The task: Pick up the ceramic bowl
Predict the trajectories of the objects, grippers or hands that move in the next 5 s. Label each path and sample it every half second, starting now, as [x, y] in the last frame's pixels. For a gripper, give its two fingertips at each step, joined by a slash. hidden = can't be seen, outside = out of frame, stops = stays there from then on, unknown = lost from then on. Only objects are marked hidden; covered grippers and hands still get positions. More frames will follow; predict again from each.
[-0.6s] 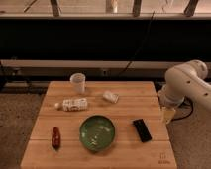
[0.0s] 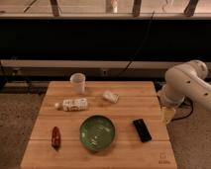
robot's right gripper: [163, 123]/[157, 99] [163, 123]/[157, 99] [163, 123]/[157, 99] [157, 125]/[150, 101] [154, 127]/[145, 103] [150, 128]/[138, 105] [145, 129]/[132, 107] [142, 129]/[127, 108] [139, 130]/[123, 110] [135, 130]/[117, 112] [131, 131]/[112, 115]

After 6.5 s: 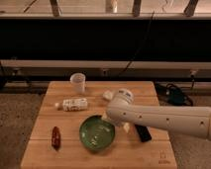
green ceramic bowl: [97, 133] [97, 133] [97, 133] [97, 133] [97, 133] [97, 133] [97, 133] [96, 131] [96, 129] [97, 126] [97, 124]
robot's right gripper: [124, 132]/[103, 121] [124, 132]/[103, 122] [124, 133]/[103, 123] [123, 136]/[102, 126] [122, 138]/[100, 129] [117, 138]/[102, 134] [117, 138]/[103, 133] [112, 135]/[109, 134] [112, 133]/[110, 132] [112, 131]/[111, 130] [113, 129]/[111, 128]

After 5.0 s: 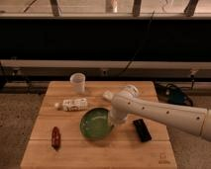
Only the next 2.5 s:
green ceramic bowl: [97, 124] [98, 122] [99, 121] [100, 120] stops
robot's right gripper: [113, 129]/[111, 128] [114, 126]/[112, 125] [115, 124]/[113, 124] [116, 123]/[114, 122] stops

